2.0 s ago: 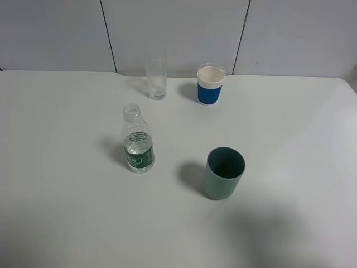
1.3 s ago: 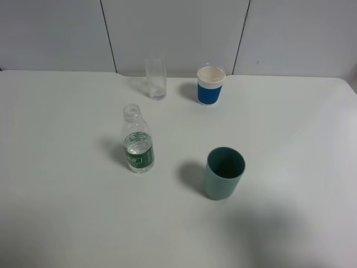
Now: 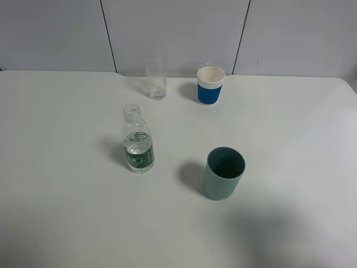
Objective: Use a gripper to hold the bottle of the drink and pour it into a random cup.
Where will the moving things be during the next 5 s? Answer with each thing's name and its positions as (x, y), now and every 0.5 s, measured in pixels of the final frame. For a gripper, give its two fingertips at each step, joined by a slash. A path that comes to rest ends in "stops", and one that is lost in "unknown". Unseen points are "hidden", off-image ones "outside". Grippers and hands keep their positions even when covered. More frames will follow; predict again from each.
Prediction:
black gripper: outside outside outside outside outside outside (2, 166)/(0, 109) (33, 193)/(15, 130) (54, 212)/(41, 150) (69, 212)/(53, 156) (104, 200)/(75, 146)

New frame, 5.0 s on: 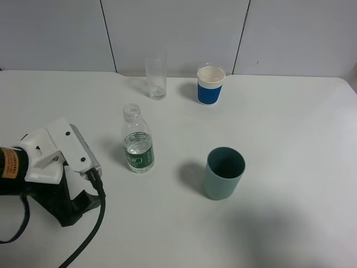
clear plastic bottle with green label: (138, 141) (138, 141) (138, 141) (138, 141) (138, 141) (138, 141) (138, 141) (140, 142) (141, 143) (137, 136) (129, 122)
black gripper: (104, 200)/(75, 146) (133, 175)/(101, 133) (145, 159)/(113, 126) (155, 151)/(122, 128) (155, 165)/(123, 138) (157, 166)/(124, 137) (159, 163)/(127, 136) (160, 158)/(130, 135) (160, 152)/(132, 133) (156, 141)/(130, 126) (148, 124)/(123, 113)

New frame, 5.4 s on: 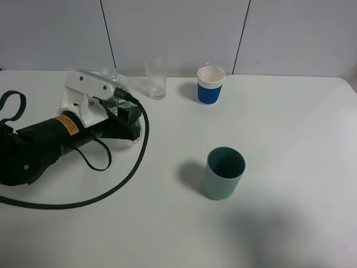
clear plastic bottle with green label: (122, 109) (114, 84) (107, 59) (109, 58) (110, 57) (110, 59) (107, 60) (109, 56) (113, 50) (117, 45) (116, 46)
black gripper: (141, 110)/(116, 102) (133, 87)/(112, 77) (124, 65)/(107, 52) (126, 67)/(109, 53) (128, 70)/(111, 54) (127, 74)/(111, 56) (124, 74)/(108, 57) (126, 69)/(110, 52) (131, 63)/(115, 44) (136, 58)/(119, 38) (133, 60)/(118, 38)

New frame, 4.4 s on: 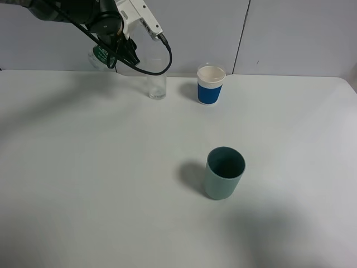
black gripper: (136, 58)/(119, 38) (133, 59)/(118, 38) (130, 61)/(117, 38) (130, 62)/(118, 38) (134, 60)/(123, 36) (134, 60)/(125, 35) (131, 61)/(122, 35) (127, 61)/(118, 35) (125, 61)/(117, 34) (122, 59)/(116, 32) (119, 57)/(116, 30)

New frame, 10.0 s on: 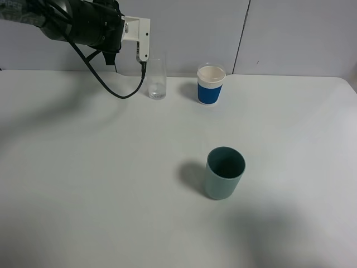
black gripper: (116, 56)/(120, 29) (115, 55)/(120, 28) (115, 55)/(120, 28) (113, 54)/(120, 27) (112, 53)/(120, 26) (111, 52)/(119, 25) (111, 52)/(119, 25) (110, 52)/(119, 25) (109, 51)/(119, 25) stops

